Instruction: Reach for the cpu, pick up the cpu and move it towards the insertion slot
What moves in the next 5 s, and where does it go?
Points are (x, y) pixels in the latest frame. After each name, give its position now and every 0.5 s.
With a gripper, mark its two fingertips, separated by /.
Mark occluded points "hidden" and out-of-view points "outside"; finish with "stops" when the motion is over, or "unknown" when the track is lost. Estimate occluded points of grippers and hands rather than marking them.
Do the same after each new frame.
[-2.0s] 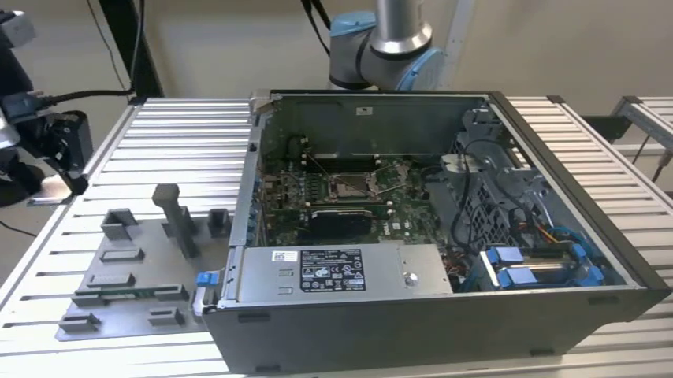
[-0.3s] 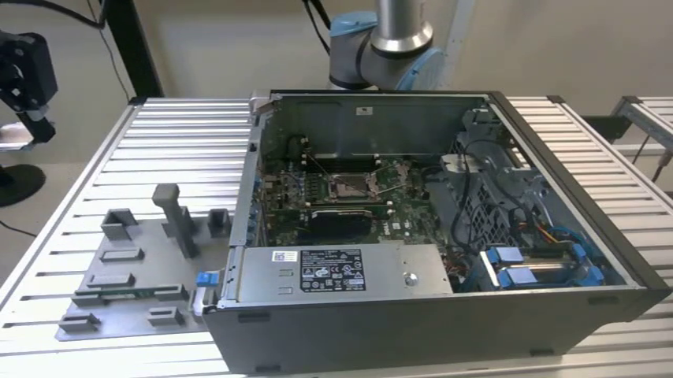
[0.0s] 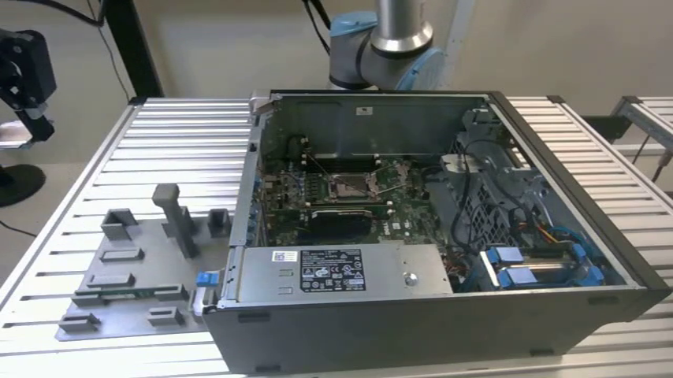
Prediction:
square metallic CPU: (13, 134) (19, 134) (30, 132) (49, 130) (66, 127) (83, 125) (97, 123) (115, 121) (131, 120) (145, 119) (159, 117)
black two-finger gripper: (0, 138)/(42, 139) (0, 135)/(50, 137) (8, 133)/(63, 135) (26, 132)/(80, 133) (44, 131)/(96, 130) (61, 129)/(112, 128) (76, 127)/(125, 126) (94, 126)/(143, 125) (110, 124)/(159, 123) (124, 122)/(172, 122) (138, 121)/(186, 121)

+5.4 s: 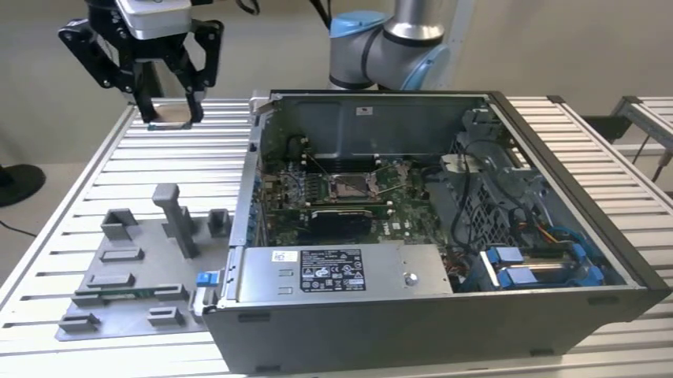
square metallic CPU: (170, 117) (185, 116) (199, 115) (210, 114) (220, 113) (229, 113) (238, 112) (250, 111) (261, 111) (273, 110) (285, 109)
black two-finger gripper: (149, 121)/(197, 121) (163, 119)/(210, 119) (177, 119)/(224, 119) (188, 118)/(236, 118) (198, 117)/(245, 117) (206, 117)/(253, 117) (216, 116)/(262, 116) (227, 115)/(273, 115) (238, 115)/(284, 115) (250, 114)/(295, 114) (262, 113)/(307, 113)

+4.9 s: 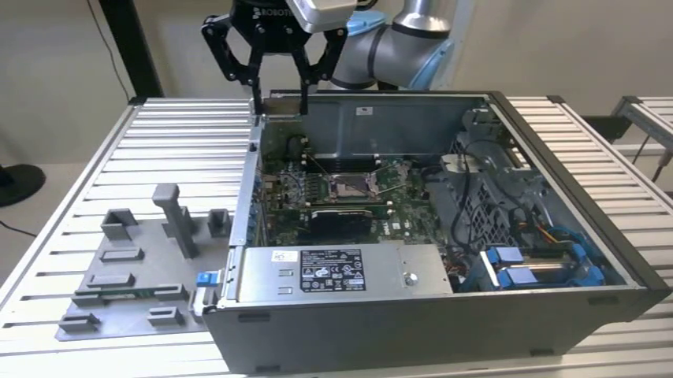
square metallic CPU: (282, 109) (298, 108) (313, 108) (329, 107) (342, 107) (351, 107) (359, 107) (369, 107) (379, 107) stops
black two-finger gripper: (259, 113)/(304, 113) (276, 113)/(321, 113) (291, 113)/(335, 113) (307, 113)/(351, 113) (320, 113)/(363, 113) (329, 112)/(372, 112) (338, 112)/(381, 112) (347, 112)/(390, 112) (357, 112)/(400, 112) stops

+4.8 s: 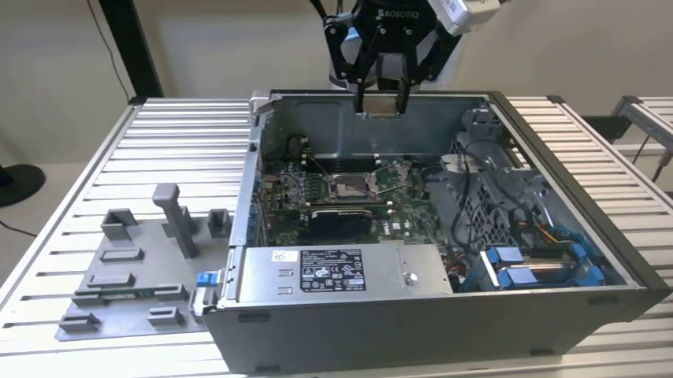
square metallic CPU: (380, 107) (380, 107) (378, 103) (376, 99) (374, 96) (372, 92) (370, 88) (368, 84) (367, 82) (365, 78) (363, 75)
black two-finger gripper: (359, 112)/(402, 112) (359, 112)/(402, 112) (358, 108)/(400, 109) (356, 104)/(398, 105) (354, 100)/(395, 101) (353, 96)/(393, 97) (351, 92)/(390, 93) (349, 88)/(388, 89) (348, 85)/(386, 86) (346, 81)/(384, 83) (345, 77)/(382, 79)

